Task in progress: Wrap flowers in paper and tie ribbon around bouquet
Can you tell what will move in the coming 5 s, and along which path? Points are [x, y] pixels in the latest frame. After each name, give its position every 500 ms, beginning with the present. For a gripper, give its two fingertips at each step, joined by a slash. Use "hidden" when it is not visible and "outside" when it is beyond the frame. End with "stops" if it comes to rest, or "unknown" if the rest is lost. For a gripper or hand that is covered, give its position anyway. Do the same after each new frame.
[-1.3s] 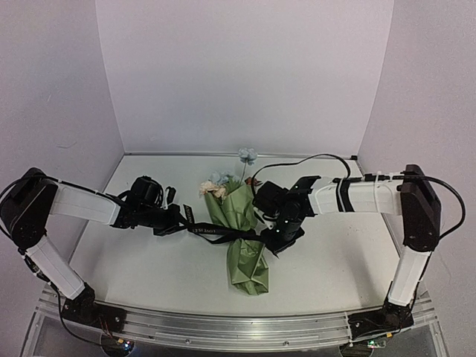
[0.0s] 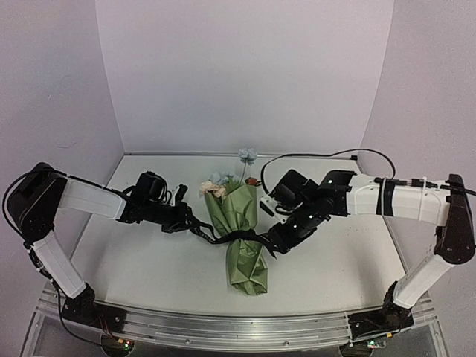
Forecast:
left gripper: [199, 222]/[196, 226] [201, 222]/[196, 227] [203, 222]/[195, 229] [205, 222]/[195, 230] [209, 219]/[199, 225] [213, 224]/[201, 232] [214, 225]/[203, 237] [220, 226]/[208, 239] [218, 225]/[209, 235] [214, 223]/[208, 231] [210, 222]/[208, 226]
right gripper: [266, 238]/[271, 248] [268, 239]/[273, 248] [270, 240]/[274, 247] [273, 242]/[276, 246] [282, 244]/[282, 248] [287, 245]/[285, 249] [290, 245]/[288, 250] [291, 245]/[288, 250] [292, 246]/[289, 250] stops

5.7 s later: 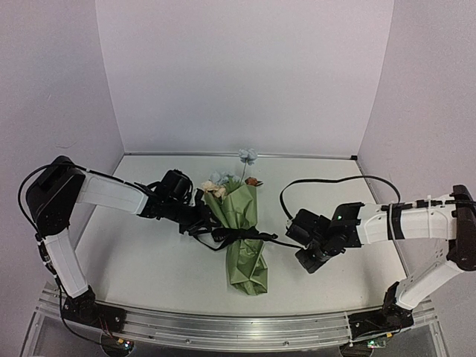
left gripper: [221, 225]/[212, 231] [220, 227]/[211, 236] [219, 229]/[211, 242] [221, 235]/[215, 245] [222, 233]/[218, 237] [216, 227]/[214, 231] [211, 229]/[209, 233] [212, 218]/[210, 222] [217, 218]/[214, 222] stops
right gripper: [300, 249]/[296, 254] [300, 249]/[296, 254] [300, 249]/[296, 254] [300, 249]/[296, 254] [301, 251]/[297, 255] [302, 255]/[298, 259] [296, 261]/[294, 265] [293, 261]/[291, 266] [294, 260]/[298, 272] [284, 251]/[291, 263] [267, 237]/[275, 242]

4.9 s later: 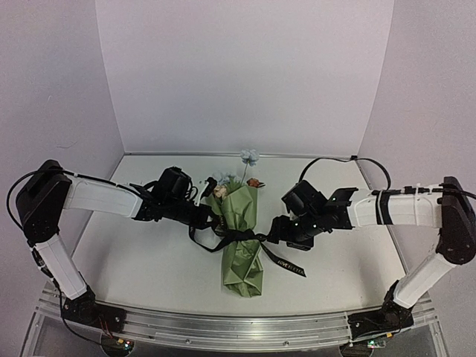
flower bouquet in green paper: [237, 231] [237, 231] [237, 231] [238, 231] [242, 231] [247, 231] [227, 238] [228, 235] [224, 234] [221, 234] [221, 232]
black printed ribbon: [241, 241] [241, 241] [241, 241] [240, 241] [236, 241] [231, 240] [212, 242] [210, 241] [207, 239] stops
left gripper: [219, 220]/[216, 225] [219, 221]/[216, 225] [219, 222]/[216, 226] [216, 223]/[213, 227] [205, 226]/[202, 229] [193, 229]/[191, 232] [170, 226]/[168, 229] [166, 228]/[165, 231] [161, 228]/[160, 231] [159, 226]/[157, 229] [161, 221]/[160, 224]
right gripper: [268, 237]/[275, 242] [266, 237]/[271, 242] [263, 237]/[268, 241] [264, 237]/[267, 241] [277, 238]/[279, 243] [290, 239]/[291, 244] [263, 244]/[265, 253] [269, 245]/[270, 253] [268, 242]/[268, 249] [266, 242]/[266, 249] [259, 242]/[259, 249]

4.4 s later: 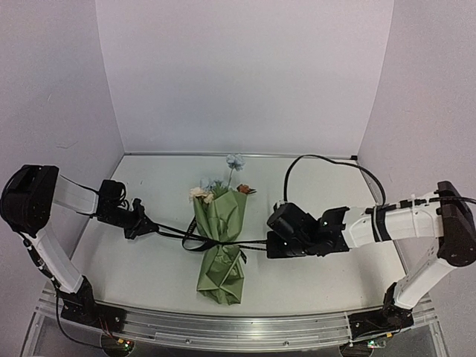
flower bouquet in green paper: [221, 235] [221, 232] [221, 230] [221, 227] [221, 227] [221, 227] [222, 227] [225, 226] stops
black printed ribbon: [205, 239] [205, 236] [205, 233] [205, 230] [205, 230] [205, 230] [205, 229] [207, 231] [209, 231] stops
left gripper: [158, 227]/[157, 230] [161, 222]/[159, 225] [163, 217]/[161, 221] [165, 213]/[164, 216] [166, 211]/[164, 215] [168, 207]/[163, 212] [174, 200]/[161, 209] [231, 210]/[222, 215] [216, 221]/[205, 228] [197, 231]/[186, 243] [214, 230]/[203, 241]
right gripper: [267, 242]/[267, 249] [260, 242]/[261, 249] [253, 242]/[254, 249] [246, 242]/[248, 249] [242, 237]/[244, 244] [241, 234]/[242, 241] [242, 234]/[243, 241] [245, 232]/[247, 239] [246, 234]/[248, 241] stops

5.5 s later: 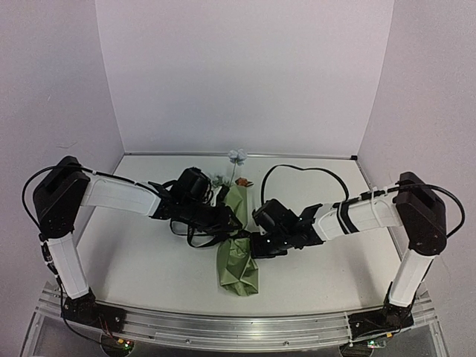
left gripper: [242, 226]/[231, 234] [239, 229]/[229, 237] [234, 228]/[225, 234] [221, 208]/[209, 214] [230, 231]/[219, 233] [233, 239]/[223, 240] [232, 240]/[224, 241] [230, 240]/[225, 242] stops
right gripper: [250, 237]/[251, 244] [254, 238]/[255, 245] [257, 238]/[258, 245] [257, 240]/[259, 248] [255, 240]/[256, 248] [254, 240]/[255, 248] [253, 240]/[255, 248] [253, 240]/[254, 248] [253, 241]/[255, 250] [254, 243]/[256, 251] [255, 245]/[255, 255]

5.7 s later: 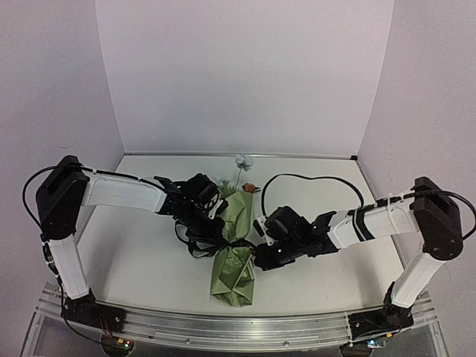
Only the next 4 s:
black printed ribbon: [215, 242] [217, 242] [218, 242] [218, 242] [218, 242] [219, 243] [221, 244] [224, 244] [226, 245]
right gripper: [255, 249]/[254, 261] [262, 251]/[259, 265] [262, 255]/[256, 267] [256, 256]/[251, 265] [251, 251]/[250, 258] [256, 255]/[255, 261] [262, 259]/[261, 263] [273, 261]/[271, 265] [284, 262]/[282, 267]

